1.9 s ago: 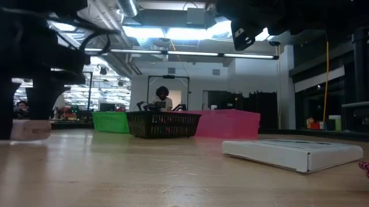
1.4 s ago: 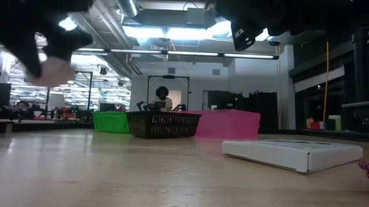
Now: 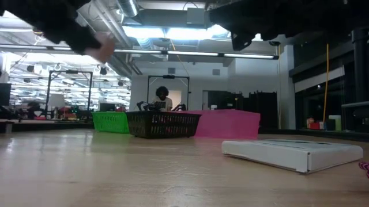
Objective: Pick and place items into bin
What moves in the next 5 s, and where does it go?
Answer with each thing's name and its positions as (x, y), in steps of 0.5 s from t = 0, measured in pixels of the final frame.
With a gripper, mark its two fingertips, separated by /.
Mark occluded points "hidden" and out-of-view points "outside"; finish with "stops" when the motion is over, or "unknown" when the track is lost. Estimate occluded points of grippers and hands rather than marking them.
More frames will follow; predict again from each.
small pale pink box: (99, 47) (130, 52) (153, 69) (169, 97) (167, 120) (165, 127) hidden hidden hidden hidden hidden
robot's left gripper: (109, 54)/(101, 47) (139, 59)/(138, 56) (159, 75)/(161, 73) (172, 92)/(174, 92) (172, 117)/(175, 119) (172, 117)/(175, 119) (179, 97)/(181, 98) (162, 65)/(160, 64) (154, 59)/(154, 59) (153, 58)/(153, 58) (162, 83)/(162, 83)
robot's right gripper: (209, 19)/(209, 19) (198, 33)/(198, 33) (195, 46)/(195, 46) (196, 63)/(196, 63) (197, 67)/(197, 67) (197, 67)/(197, 67) (198, 68)/(198, 68) (206, 76)/(206, 76) (217, 83)/(217, 83) (263, 78)/(263, 78) (315, 91)/(315, 91)

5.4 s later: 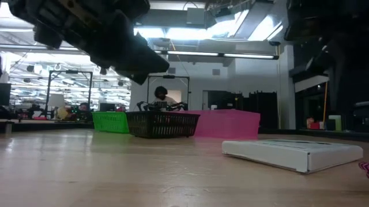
flat white cable box: (292, 153) (292, 153) (292, 152) (288, 147) stops
robot's left gripper: (166, 69)/(165, 69) (169, 69)/(169, 68) (171, 69)/(170, 69) (171, 69)/(170, 69) (171, 72)/(171, 66) (187, 98)/(194, 79) (213, 136)/(225, 112) (217, 138)/(230, 115) (217, 138)/(230, 116) (214, 141)/(228, 120) (234, 151)/(251, 129)
robot's right gripper: (341, 117)/(341, 117) (357, 142)/(357, 142) (349, 142)/(349, 142) (346, 157)/(346, 157) (347, 159)/(347, 159) (346, 159)/(346, 159) (346, 159)/(346, 159) (346, 159)/(346, 159) stops

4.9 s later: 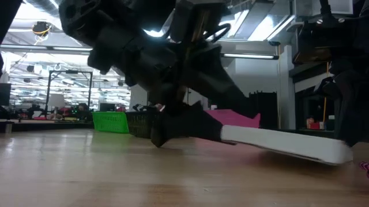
flat white cable box: (288, 144) (289, 146) (287, 146) (285, 147) (284, 148) (288, 151) (290, 150) (288, 147) (286, 145) (282, 150) (278, 155)
robot's left gripper: (232, 150)/(248, 128) (222, 162)/(238, 143) (212, 168)/(232, 141) (213, 168)/(233, 141) (208, 172)/(230, 143) (215, 166)/(228, 149) (227, 154)/(228, 152) (218, 134)/(218, 134) (212, 106)/(212, 106) (204, 101)/(204, 101) (183, 119)/(183, 119)
robot's right gripper: (343, 158)/(343, 158) (343, 158)/(343, 158) (342, 158)/(342, 158) (333, 155)/(333, 155) (328, 154)/(328, 154) (327, 153)/(327, 153) (327, 152)/(327, 152) (294, 101)/(294, 101) (277, 70)/(277, 70) (315, 78)/(314, 78) (330, 151)/(330, 151)

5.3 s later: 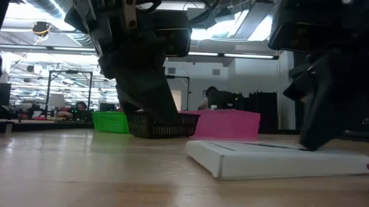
flat white cable box: (276, 158) (264, 151) (274, 149) (273, 148) (271, 146) (270, 143) (266, 142) (262, 142) (265, 137) stops
robot's left gripper: (172, 120)/(172, 120) (172, 124)/(172, 124) (179, 125)/(179, 125) (185, 123)/(185, 123) (186, 122)/(186, 122) (187, 122)/(187, 122) (186, 125)/(190, 119) (187, 144)/(199, 130) (202, 137)/(213, 119) (198, 135)/(207, 113) (189, 145)/(199, 127)
robot's right gripper: (305, 160)/(305, 160) (288, 153)/(288, 153) (293, 129)/(293, 129) (325, 122)/(325, 122) (331, 141)/(331, 141) (329, 151)/(329, 151) (327, 165)/(327, 165) stops

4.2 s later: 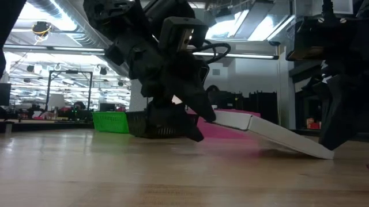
robot's left gripper: (201, 137)/(212, 119) (199, 135)/(209, 115) (195, 142)/(205, 125) (195, 135)/(203, 114) (201, 132)/(210, 112) (201, 132)/(210, 114) (209, 140)/(218, 121) (214, 131)/(223, 109) (217, 137)/(227, 114) (222, 131)/(227, 118) (224, 127)/(226, 124)

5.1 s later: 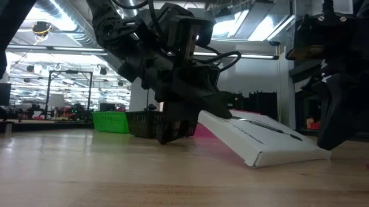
flat white cable box: (263, 137) (257, 117) (224, 88) (191, 58) (170, 37) (156, 28) (153, 30) (156, 36) (160, 38) (161, 35) (161, 32)
robot's left gripper: (224, 127)/(225, 124) (219, 106)/(220, 103) (191, 61)/(191, 58) (170, 57)/(171, 56) (151, 41)/(151, 40) (138, 37)/(138, 36) (138, 37)/(138, 36) (141, 43)/(141, 42) (148, 49)/(148, 48) (149, 42)/(148, 41) (148, 42)/(147, 41)
robot's right gripper: (322, 162)/(322, 162) (321, 131)/(321, 131) (296, 80)/(296, 80) (284, 86)/(284, 86) (254, 70)/(254, 70) (224, 63)/(224, 63) (208, 54)/(208, 54) (195, 44)/(196, 47) (174, 44)/(175, 50) (172, 46)/(173, 51) (173, 40)/(173, 46)

